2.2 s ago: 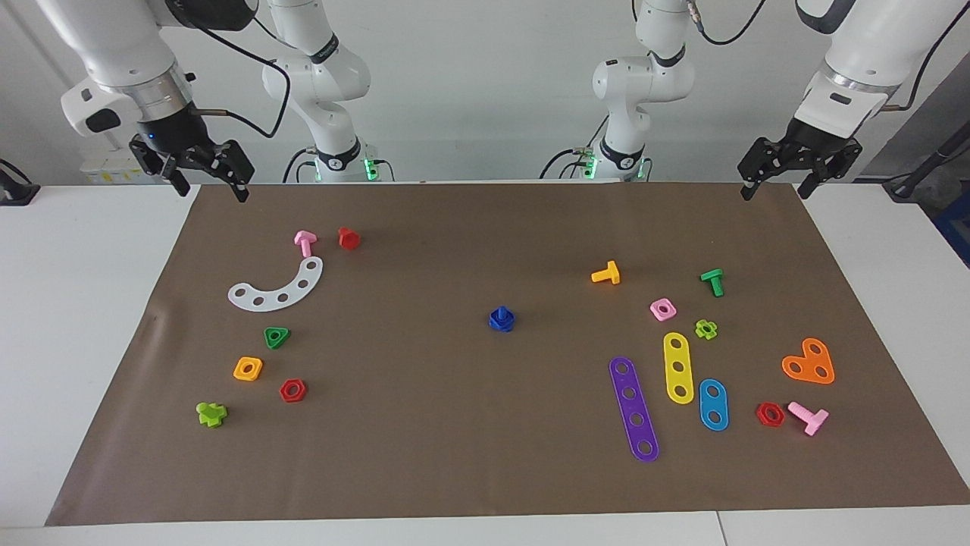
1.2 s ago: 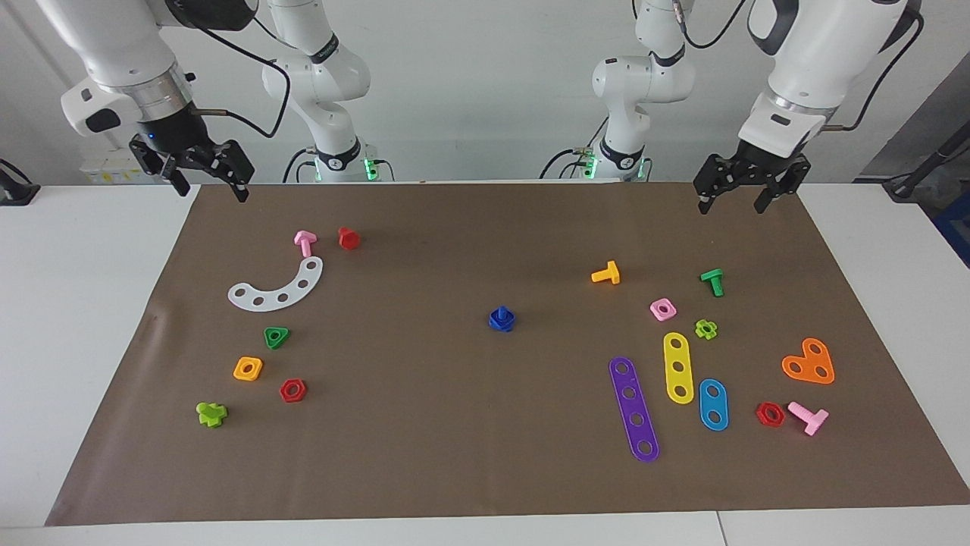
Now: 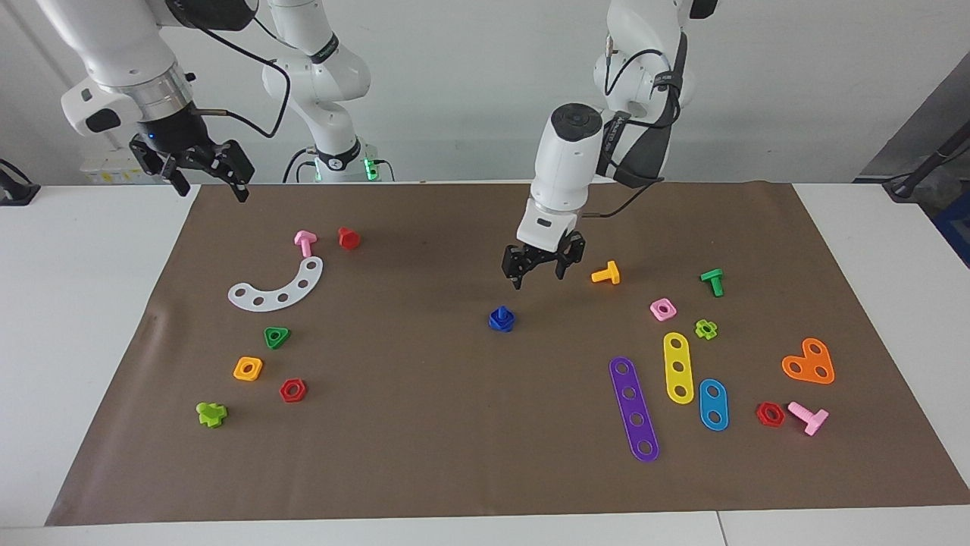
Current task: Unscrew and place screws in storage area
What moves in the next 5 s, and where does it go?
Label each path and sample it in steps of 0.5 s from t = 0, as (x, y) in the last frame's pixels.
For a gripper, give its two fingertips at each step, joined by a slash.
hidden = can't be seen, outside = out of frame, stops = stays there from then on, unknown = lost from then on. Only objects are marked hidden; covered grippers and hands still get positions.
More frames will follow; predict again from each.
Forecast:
blue square nut: (502, 317) (502, 317) (502, 317) (503, 317) (507, 317) (514, 312) (540, 310) (597, 322) (630, 325) stops
robot's left gripper: (519, 286)/(558, 276) (498, 316)/(533, 304) (491, 322)/(523, 311) (488, 319)/(517, 309) (494, 319)/(513, 313) (497, 316)/(515, 310) (527, 307)/(547, 301) (594, 325)/(615, 323) (622, 320)/(645, 323) (620, 306)/(664, 311) (681, 273)/(731, 275)
robot's right gripper: (187, 192)/(242, 198) (187, 192)/(242, 198) (187, 192)/(242, 198) (187, 192)/(242, 198) (187, 192)/(242, 198) (187, 192)/(242, 198) (187, 192)/(242, 198) (190, 189)/(245, 195) (197, 190)/(252, 195) (213, 201)/(270, 202) (339, 250)/(390, 251)

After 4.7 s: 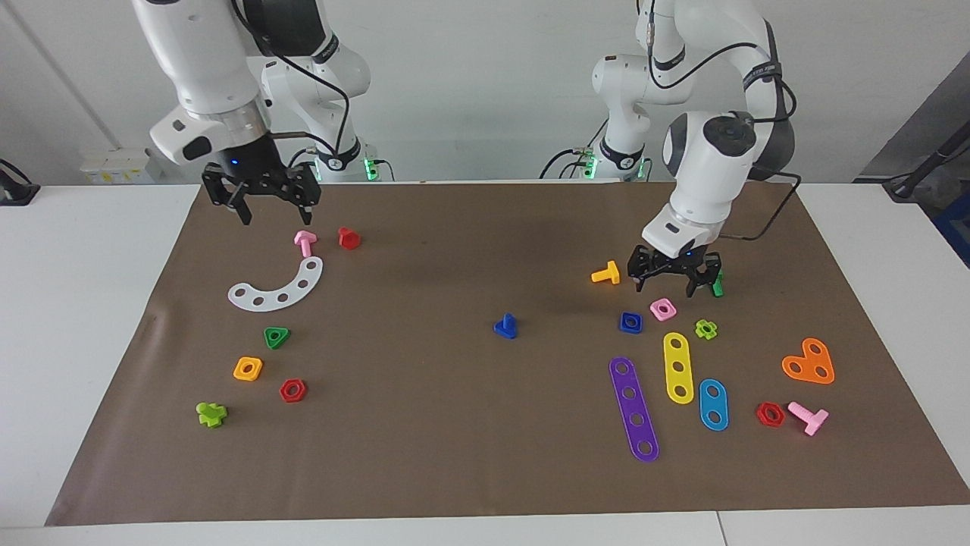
blue screw: (506, 326) (506, 326) (506, 326) (506, 326) (506, 326) (506, 326) (506, 326) (504, 320) (448, 321) (355, 349) (326, 343)
robot's left gripper: (640, 290)/(686, 295) (715, 259)/(766, 259) (739, 200)/(791, 200) (743, 188)/(796, 189) stops
robot's right gripper: (249, 220)/(305, 220) (410, 274)/(458, 276) (471, 305)/(514, 309) (480, 325)/(516, 327) (490, 324)/(517, 325) (494, 326)/(521, 327) (501, 327)/(519, 327) (504, 324)/(513, 324) (450, 313)/(460, 314) (340, 347)/(351, 347) (320, 340)/(329, 340)

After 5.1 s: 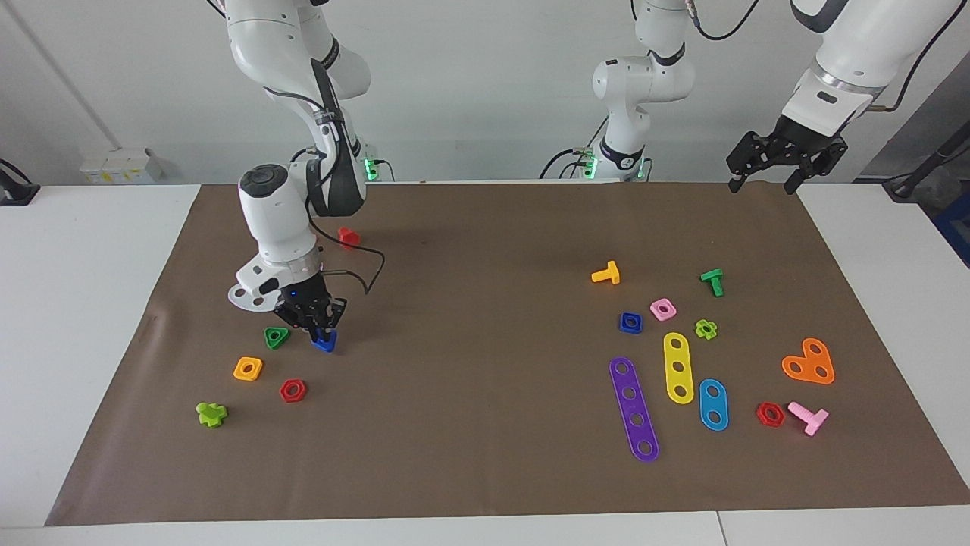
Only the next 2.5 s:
robot's right gripper: (317, 339)/(326, 339) (313, 338)/(322, 339) (304, 337)/(323, 338) (270, 318)/(317, 319) (203, 244)/(256, 250) (191, 198)/(244, 203)

